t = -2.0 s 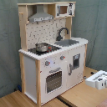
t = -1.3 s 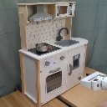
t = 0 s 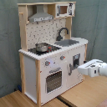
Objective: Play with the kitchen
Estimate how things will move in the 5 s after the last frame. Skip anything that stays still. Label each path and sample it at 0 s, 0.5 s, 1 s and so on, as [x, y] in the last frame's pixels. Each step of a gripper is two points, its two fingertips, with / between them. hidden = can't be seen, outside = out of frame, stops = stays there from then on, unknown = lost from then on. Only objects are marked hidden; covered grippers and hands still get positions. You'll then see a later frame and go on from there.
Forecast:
gripper: [77, 65]/[84, 62] [78, 59]/[85, 55] [79, 51]/[86, 47] [80, 42]/[87, 39] [79, 34]/[86, 32] [75, 30]/[82, 27] [74, 24]/[81, 22] [78, 15]/[85, 14] [78, 11]/[85, 11] [76, 10]/[83, 10] [74, 11]/[81, 11]

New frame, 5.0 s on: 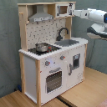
white toy microwave door: [65, 10] [65, 10] [65, 10] [65, 10] [65, 10] [65, 10] [65, 10] [65, 10] [65, 10] [66, 10] [68, 10]
gripper: [74, 11]/[81, 11] [71, 12]/[77, 12] [67, 11]/[74, 11] [65, 10]/[71, 10] [61, 12]/[67, 11] [58, 15]/[64, 14] [55, 14]/[62, 14] [56, 13]/[60, 13] [60, 13]/[60, 13] [62, 13]/[62, 13] [65, 13]/[65, 13]

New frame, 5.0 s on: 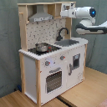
gripper: [65, 13]/[65, 13] [66, 13]/[66, 13] [64, 13]/[70, 14] [66, 9]/[72, 9] [69, 3]/[75, 3] outside/[76, 1] outside/[76, 1] outside/[75, 1] outside/[73, 1] outside/[72, 0] outside/[71, 0]

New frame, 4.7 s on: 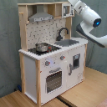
gripper: outside/[72, 0] outside/[71, 1] outside/[71, 2] outside/[71, 4] outside/[70, 5] outside/[70, 4] outside/[69, 5] outside/[67, 8] [65, 2]/[65, 12] [64, 4]/[64, 14] [64, 4]/[63, 15]

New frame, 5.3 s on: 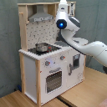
white toy microwave door: [68, 10] [68, 10] [68, 10] [68, 10] [68, 10] [69, 10] [71, 11] [73, 11] [76, 11] [78, 11] [79, 11]
gripper: [63, 4]/[62, 15] [62, 4]/[60, 14] [62, 5]/[59, 15] [61, 10]/[61, 10] [60, 11]/[60, 11] [63, 9]/[63, 9] [69, 9]/[69, 9] [73, 11]/[73, 11] [75, 11]/[75, 11] [78, 10]/[78, 10] [79, 10]/[79, 10]

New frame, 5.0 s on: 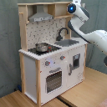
gripper: [79, 10]/[79, 10] [81, 10]/[81, 10] [80, 10]/[80, 10] [79, 6]/[77, 15] [72, 5]/[72, 16] [68, 4]/[69, 15] [66, 6]/[69, 16] [61, 16]/[65, 25] [59, 22]/[64, 31] [60, 28]/[64, 36] [61, 33]/[64, 41]

